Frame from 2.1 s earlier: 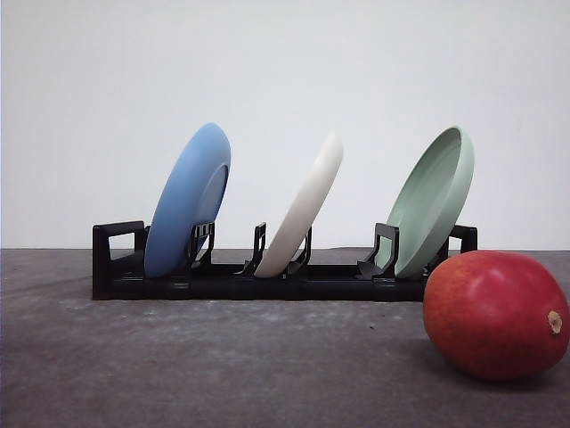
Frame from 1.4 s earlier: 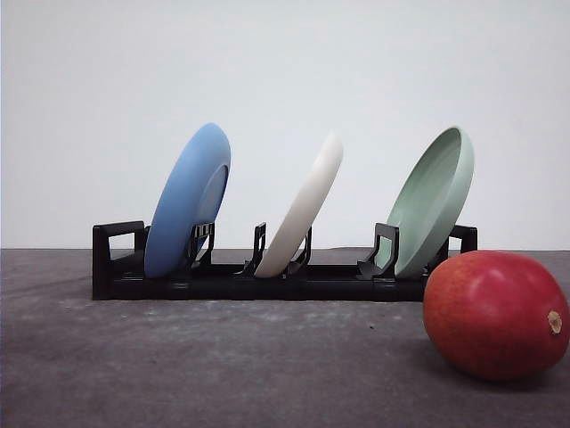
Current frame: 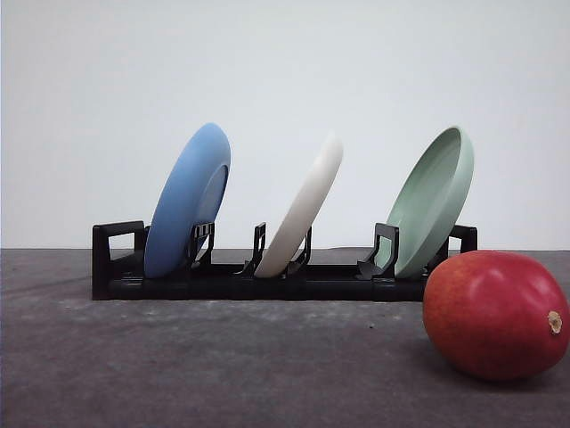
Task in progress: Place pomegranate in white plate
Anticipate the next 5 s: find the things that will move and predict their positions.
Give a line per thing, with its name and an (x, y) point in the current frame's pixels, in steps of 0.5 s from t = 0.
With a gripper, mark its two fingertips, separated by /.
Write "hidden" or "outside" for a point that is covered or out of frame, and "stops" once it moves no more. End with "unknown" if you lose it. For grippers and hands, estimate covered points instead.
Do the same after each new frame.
white plate: (299, 204) (299, 204) (299, 204) (299, 204) (299, 204) (299, 204) (299, 204) (293, 198) (291, 153) (256, 106) (205, 107)
robot's left gripper: outside outside/(17, 64) (61, 51)/(83, 39) (218, 74)/(243, 69) (307, 147)/(338, 149) (322, 193)/(351, 195) (336, 192)/(338, 192) (335, 167)/(336, 167) (325, 109)/(326, 108) (308, 22)/(309, 22) outside
robot's right gripper: outside (566, 101)/outside stops

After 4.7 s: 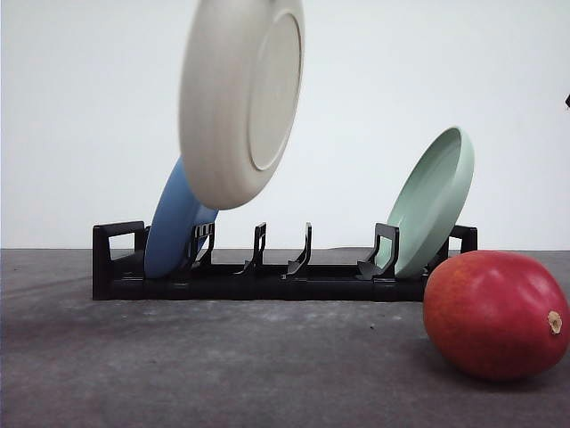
white plate: (241, 87) (173, 125) (211, 257) (239, 313) (237, 346) stops
red pomegranate: (496, 315) (496, 315) (496, 315) (496, 315) (496, 315) (496, 315) (496, 315) (496, 315) (495, 315) (503, 281) (428, 242)
robot's left gripper: outside (222, 49)/(223, 48) (240, 266)/(240, 267) (264, 332)/(265, 359) (269, 314)/(276, 379) (172, 163)/(206, 147) (17, 122)/(59, 114) outside/(23, 105) stops
robot's right gripper: (567, 102)/outside (567, 102)/outside (567, 102)/outside (567, 102)/outside (567, 101)/outside (567, 101)/outside (542, 76)/outside (509, 146)/(567, 188) (430, 258)/(516, 304) (436, 305)/(505, 336) (397, 220)/(459, 242)

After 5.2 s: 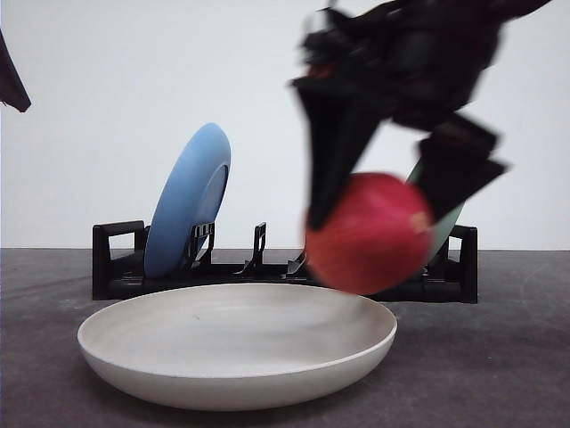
red pomegranate: (370, 234) (269, 284) (260, 297) (267, 294) stops
robot's left gripper: outside/(21, 107) outside/(21, 107) outside/(21, 107) outside/(21, 107) outside/(21, 107) outside/(21, 107) outside outside outside outside outside
robot's right gripper: (314, 231)/(373, 249) (216, 283)/(276, 294) (196, 297)/(271, 307) (197, 197)/(275, 217) (300, 91)/(363, 121) (482, 154)/(552, 170) (563, 175)/(564, 176) stops

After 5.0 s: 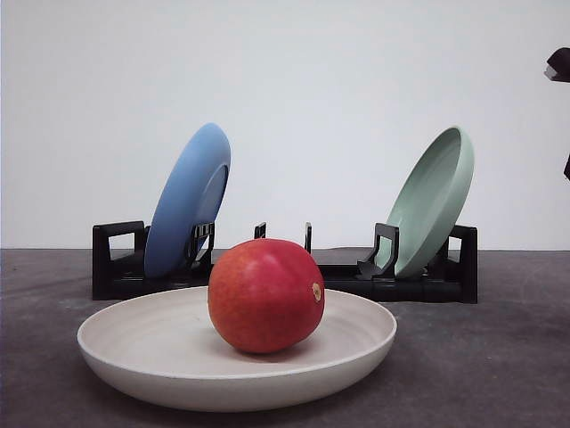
robot's right gripper: (562, 174)/(564, 174) (562, 174)/(564, 174) outside outside stops

